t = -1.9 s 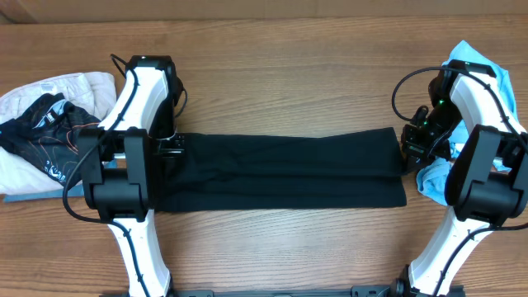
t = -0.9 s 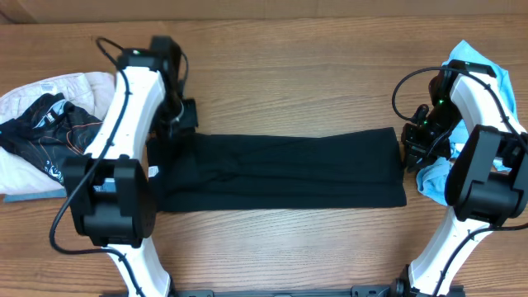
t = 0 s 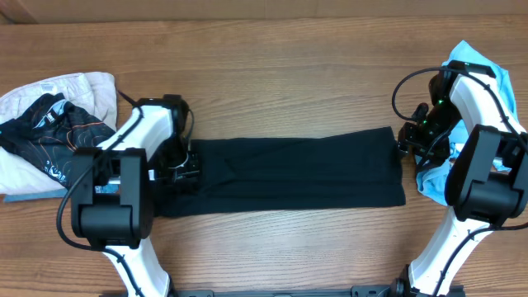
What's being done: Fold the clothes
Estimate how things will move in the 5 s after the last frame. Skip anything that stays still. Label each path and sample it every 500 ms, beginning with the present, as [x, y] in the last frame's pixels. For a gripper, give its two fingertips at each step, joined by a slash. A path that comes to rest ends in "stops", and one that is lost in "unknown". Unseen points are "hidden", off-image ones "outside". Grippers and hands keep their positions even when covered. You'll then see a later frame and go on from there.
black garment: [280, 172] [266, 165] [265, 164] [272, 162] [279, 160] [263, 160] [252, 161] stops
robot's left gripper: [179, 190]/[192, 188] [165, 181]/[180, 176] [165, 181]/[180, 176] [164, 181]/[179, 176] [155, 154]/[180, 146] stops
robot's right gripper: [395, 165]/[416, 172] [375, 171]/[396, 181] [366, 162]/[383, 171] [369, 165]/[370, 165] [401, 147]/[401, 147] [324, 145]/[325, 145] [283, 160]/[285, 159] [265, 168]/[280, 161] [297, 152]/[313, 148] [287, 176]/[300, 172] [279, 183]/[291, 178]

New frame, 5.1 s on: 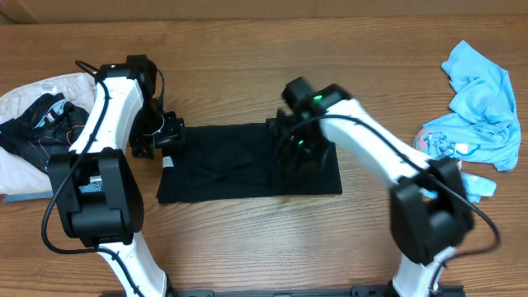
black garment: [251, 160] [251, 160] [250, 160] [228, 155] [206, 150] [230, 156] [233, 158] [235, 160] stops
robot's left gripper: [153, 157]/[183, 148] [159, 166]/[189, 158] [172, 162]/[183, 160] [163, 160]/[163, 160] [152, 118]/[152, 118] [218, 128]/[219, 128] [247, 149]/[249, 150] [244, 143]/[255, 144] [214, 97]/[225, 97] [206, 116]/[216, 117] [191, 143]/[194, 143]
robot's right gripper: [286, 175]/[298, 170] [300, 150]/[315, 145] [300, 150]/[315, 145] [303, 147]/[319, 142] [320, 134]/[338, 132] [321, 137]/[339, 135] [322, 138]/[340, 136] [321, 138]/[340, 136] [284, 152]/[300, 146] [250, 149]/[263, 141] [266, 136]/[281, 134]

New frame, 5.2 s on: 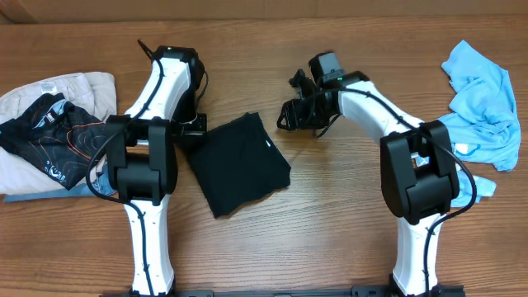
black garment: [237, 164] [237, 164] [237, 164] [237, 165] [237, 166] [183, 114] [108, 118] [70, 124] [43, 127] [33, 134] [37, 135]
robot's left gripper: [186, 152]/[187, 152] [163, 127]/[194, 124] [211, 102]/[241, 107] [225, 120]/[250, 126] [242, 132]/[244, 132] [192, 89]/[193, 89] [86, 81]/[88, 81] [24, 92]/[25, 92] outside outside/[12, 95] [62, 64]/[108, 52]
robot's right gripper: [279, 128]/[295, 126] [295, 114]/[316, 111] [297, 114]/[319, 111] [297, 114]/[319, 111] [297, 114]/[319, 112] [319, 114]/[341, 112] [339, 109]/[364, 107] [340, 110]/[364, 108] [340, 111]/[364, 109] [340, 111]/[365, 109] [325, 92]/[362, 89]

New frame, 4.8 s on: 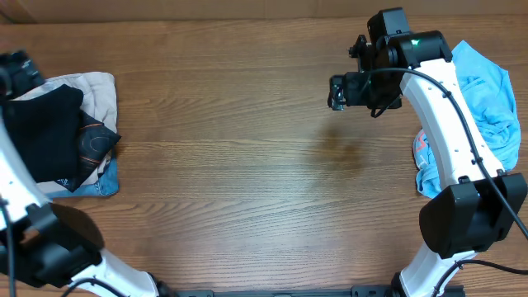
robot's left gripper: [6, 88]/[45, 68] [132, 54]/[177, 52] [144, 97]/[190, 97] [122, 128]/[178, 132] [112, 178]/[167, 179] [112, 183]/[167, 184] stops
robot's right gripper: [330, 106]/[368, 103] [321, 69]/[358, 65] [354, 74]/[397, 74] [378, 124]/[425, 123] [375, 170]/[421, 170] [373, 171]/[418, 171] [390, 178]/[438, 178] [381, 163]/[425, 158] [374, 169]/[418, 164] stops

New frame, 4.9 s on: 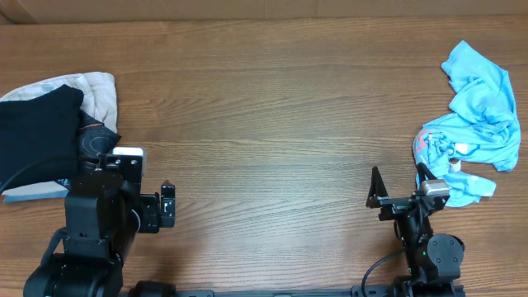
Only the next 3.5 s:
robot's left gripper: [112, 183]/[167, 184] [111, 194]/[166, 194] [135, 176]/[181, 173] [141, 175]/[185, 174] stops

